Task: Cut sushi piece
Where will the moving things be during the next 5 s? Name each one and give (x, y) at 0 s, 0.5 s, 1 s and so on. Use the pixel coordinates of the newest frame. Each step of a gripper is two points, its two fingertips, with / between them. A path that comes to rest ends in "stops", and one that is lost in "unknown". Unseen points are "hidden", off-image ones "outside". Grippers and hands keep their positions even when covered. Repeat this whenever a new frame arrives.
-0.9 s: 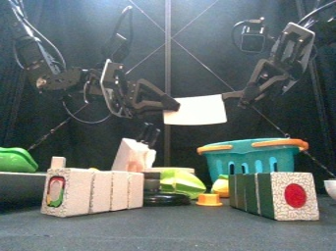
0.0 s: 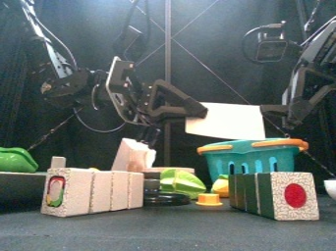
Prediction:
toy cleaver with white blade and black handle: (232, 120) (237, 133) (242, 141) (243, 147) (242, 151) (240, 150) (240, 148) (240, 145) (240, 142) (239, 138) (240, 137)
robot's left gripper: (205, 107)/(206, 103) (210, 117)/(211, 112) (211, 130)/(213, 126) (213, 139)/(215, 134) (212, 145)/(214, 142) (212, 140)/(214, 136) (213, 133)/(214, 131) (210, 136)/(213, 134) (211, 133)/(214, 130) stops
robot's right gripper: (287, 115)/(282, 122) (293, 130)/(288, 136) (296, 135)/(290, 142) (299, 145)/(293, 151) (297, 147)/(291, 153) (295, 138)/(288, 144) (292, 132)/(285, 136) (290, 131)/(284, 135) (281, 125)/(274, 128) (274, 115)/(268, 118) (289, 115)/(282, 119)

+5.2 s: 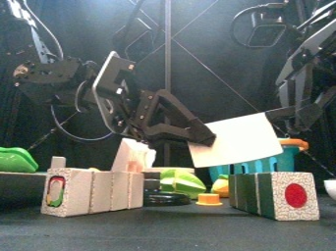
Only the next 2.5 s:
toy cleaver with white blade and black handle: (242, 138) (240, 144) (242, 148) (242, 153) (242, 158) (243, 163)
robot's left gripper: (211, 134)/(214, 131) (211, 134)/(214, 131) (212, 136)/(215, 133) (213, 138)/(216, 135) (213, 139)/(216, 137) (214, 155)/(218, 153)
robot's right gripper: (292, 121)/(285, 125) (294, 136)/(286, 139) (295, 142)/(288, 144) (296, 142)/(289, 145) (298, 146)/(291, 149) (303, 164)/(296, 166)

